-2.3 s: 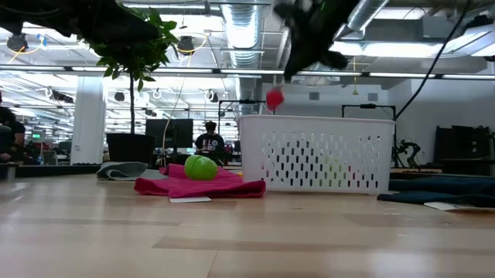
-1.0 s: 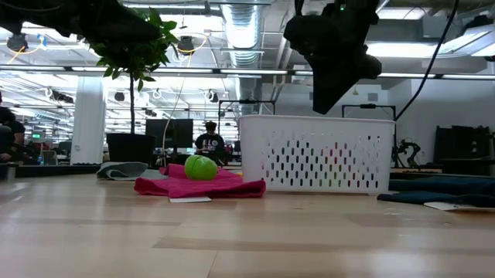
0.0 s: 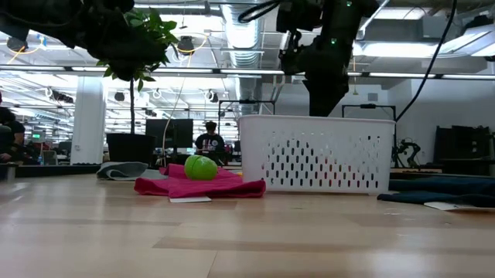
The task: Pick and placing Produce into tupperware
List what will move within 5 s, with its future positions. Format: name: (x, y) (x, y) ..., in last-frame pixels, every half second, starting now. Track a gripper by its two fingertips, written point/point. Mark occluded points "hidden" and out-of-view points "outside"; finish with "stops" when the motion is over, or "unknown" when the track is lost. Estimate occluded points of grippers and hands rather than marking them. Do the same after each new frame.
white perforated basket: (317, 154) (309, 154) (301, 154) (299, 150) (318, 143) (356, 146) (377, 152) (355, 153) stops
green toy cabbage: (200, 168) (199, 168) (197, 168) (197, 168) (198, 168) (200, 168) (211, 168) (204, 168) stops
pink cloth with tag: (200, 184) (196, 184) (193, 184) (194, 185) (195, 186) (195, 189) (217, 190) stops
bright red cherry: hidden hidden hidden hidden hidden (335, 164) (353, 165) (339, 166) stops
dark red cherry: hidden hidden hidden hidden (253, 180) hidden (264, 181) hidden hidden hidden hidden
dark teal cloth: (441, 192) (441, 192) (441, 192) (441, 192) (441, 192) (444, 192) (457, 191) (452, 190) stops
robot's right gripper: (311, 129)/(313, 130) (307, 142)/(308, 142) (316, 146)/(316, 146) (319, 137)/(319, 137) (341, 126)/(342, 126) (370, 133)/(370, 133) (372, 136)/(372, 136) (366, 136)/(367, 137) (303, 93)/(307, 96) (254, 82)/(260, 91) (253, 111)/(262, 120)

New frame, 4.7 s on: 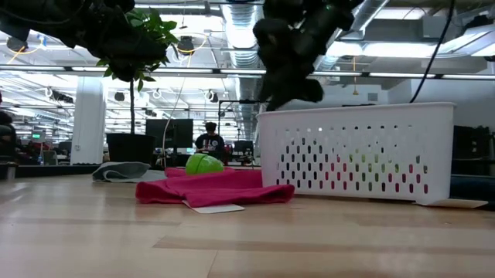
robot's left gripper: (165, 54)/(165, 53) (164, 58)/(164, 58) (162, 61)/(162, 60) (163, 60)/(162, 59) (162, 60)/(162, 60) (162, 61)/(162, 60) (162, 61)/(162, 61) (162, 61)/(162, 61) (159, 69)/(158, 68) (158, 71)/(158, 70) (153, 68)/(153, 67)
robot's right gripper: (256, 97)/(263, 107) (259, 125)/(267, 132) (252, 131)/(260, 138) (249, 150)/(257, 155) (244, 153)/(251, 158) (250, 155)/(255, 158) (253, 155)/(255, 157) (256, 156)/(258, 158) (255, 155)/(266, 162) (260, 156)/(269, 162) (272, 157)/(281, 163)

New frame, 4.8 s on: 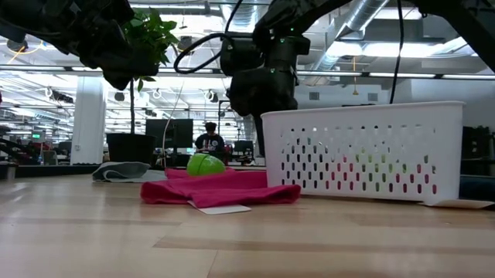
white perforated basket: (364, 153) (369, 153) (373, 153) (374, 153) (374, 153) (381, 153) (391, 153) (397, 153) stops
pink cloth with tag: (220, 188) (226, 189) (229, 189) (229, 189) (229, 189) (231, 189) stops
bright red cherry: (345, 166) (349, 166) (352, 166) (353, 166) (353, 166) (358, 167) (365, 167) (370, 168) stops
robot's right gripper: (263, 155)/(273, 162) (272, 158)/(281, 163) (272, 156)/(281, 162) (273, 156)/(282, 162) (274, 153)/(283, 160) (283, 174)/(288, 177) (277, 164)/(281, 168) (254, 161)/(262, 169) (265, 163)/(270, 167) (261, 163)/(272, 170) (270, 164)/(280, 170)

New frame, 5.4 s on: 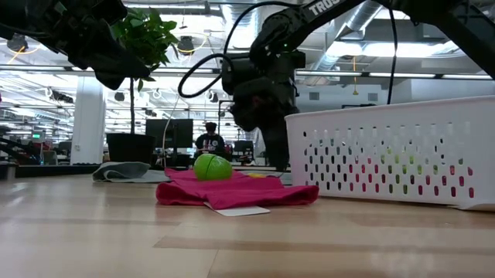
dark red cherry: (271, 181) (271, 181) (265, 180) (267, 141) (305, 107) hidden hidden hidden hidden hidden hidden
robot's left gripper: (149, 73)/(148, 72) (148, 73)/(148, 72) (149, 73)/(148, 72) (151, 67)/(151, 67) (157, 63)/(157, 62) (157, 65)/(156, 65) (165, 61)/(165, 61) (177, 33)/(177, 33) (191, 23)/(191, 22) (196, 42)/(196, 41) (188, 57)/(188, 56)
robot's right gripper: (272, 164)/(280, 170) (276, 165)/(282, 169) (281, 167)/(281, 168) (279, 130)/(279, 131) (321, 93)/(321, 93) (384, 140)/(384, 137) (379, 121)/(382, 112) outside outside (301, 62)/(327, 65) outside

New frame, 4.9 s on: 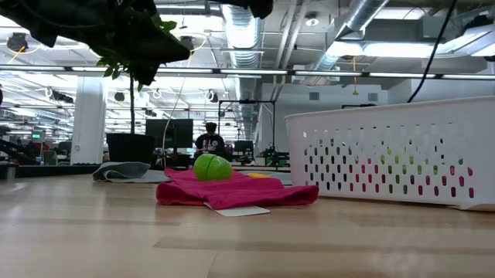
green toy cabbage: (213, 168) (213, 168) (213, 168) (213, 168) (216, 169) (219, 169) (220, 169) (227, 168) (245, 144) (266, 84) (289, 75)
robot's left gripper: (190, 54)/(190, 54) (188, 61)/(187, 60) (192, 109)/(191, 100) (212, 152)/(213, 147) (211, 166)/(210, 166) (218, 176)/(218, 175) (223, 172)/(223, 169) (228, 170)/(228, 164) (246, 147)/(247, 137) (265, 91)/(267, 73) (289, 81)/(292, 61)
robot's right gripper: outside outside outside/(329, 1) outside/(336, 1) outside outside outside outside outside outside outside

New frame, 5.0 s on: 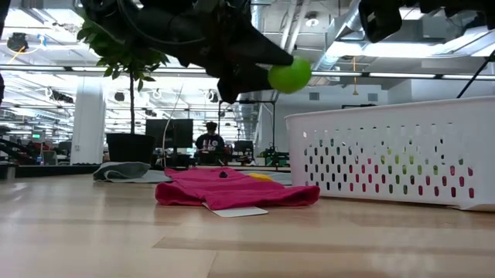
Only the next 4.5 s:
green toy cabbage: (289, 75) (308, 90) (324, 102) (325, 98) (327, 93) (337, 80) (353, 144) (350, 145) stops
robot's left gripper: (289, 81)/(292, 61) (306, 85)/(310, 63) (324, 103)/(332, 85) (326, 100)/(335, 85) (322, 94)/(334, 85) (333, 84)/(341, 70) (326, 92)/(342, 73) (332, 87)/(345, 60) (313, 93)/(319, 74) (256, 103)/(265, 93)
robot's right gripper: outside outside outside outside outside outside outside outside/(393, 7) (431, 15)/(399, 36) (429, 20)/(398, 46)

